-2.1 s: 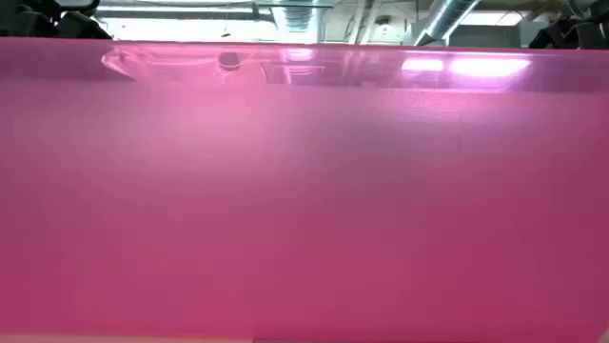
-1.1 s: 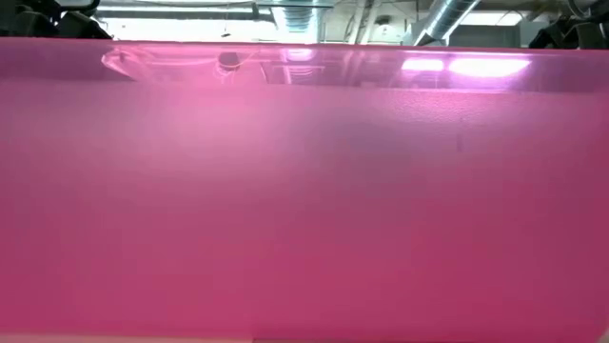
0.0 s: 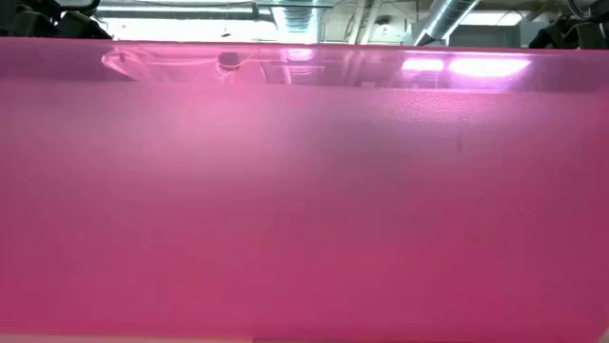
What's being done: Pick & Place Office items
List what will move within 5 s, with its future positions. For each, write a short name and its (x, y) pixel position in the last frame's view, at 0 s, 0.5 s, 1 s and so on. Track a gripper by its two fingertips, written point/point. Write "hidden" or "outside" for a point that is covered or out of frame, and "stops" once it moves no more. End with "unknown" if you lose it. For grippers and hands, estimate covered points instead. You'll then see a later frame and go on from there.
left gripper: outside outside outside (190, 66)/(191, 80) (213, 12)/(209, 14) (226, 35)/(237, 28) outside outside outside outside outside
right gripper: outside outside outside (483, 24)/(487, 26) (485, 30)/(489, 30) (485, 35)/(488, 36) (488, 26)/(491, 27) (491, 18)/(494, 18) (494, 10)/(497, 10) (497, 3)/(500, 4) (498, 0)/(502, 0)

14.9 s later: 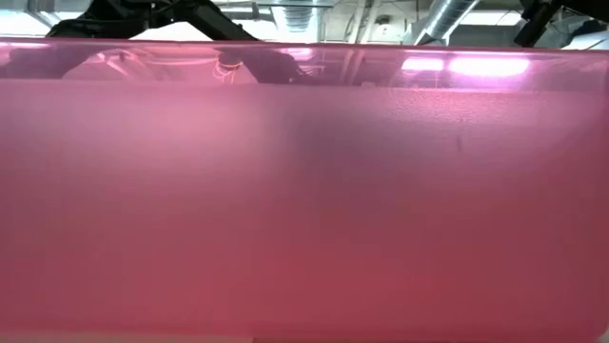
translucent pink plastic bin: (304, 191) (304, 191) (304, 191) (301, 191) (299, 191) stops

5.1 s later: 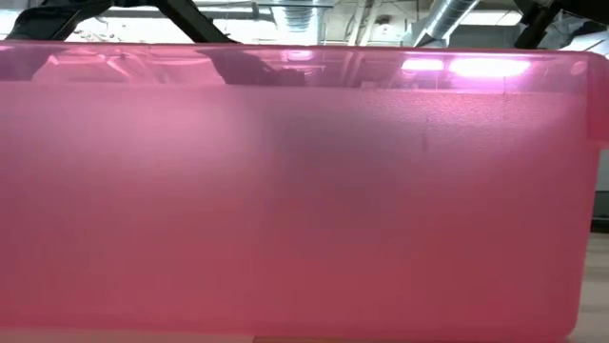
left gripper: outside outside outside outside (259, 63)/(265, 60) (237, 59)/(244, 57) (216, 56)/(223, 53) (209, 46)/(215, 44) stops

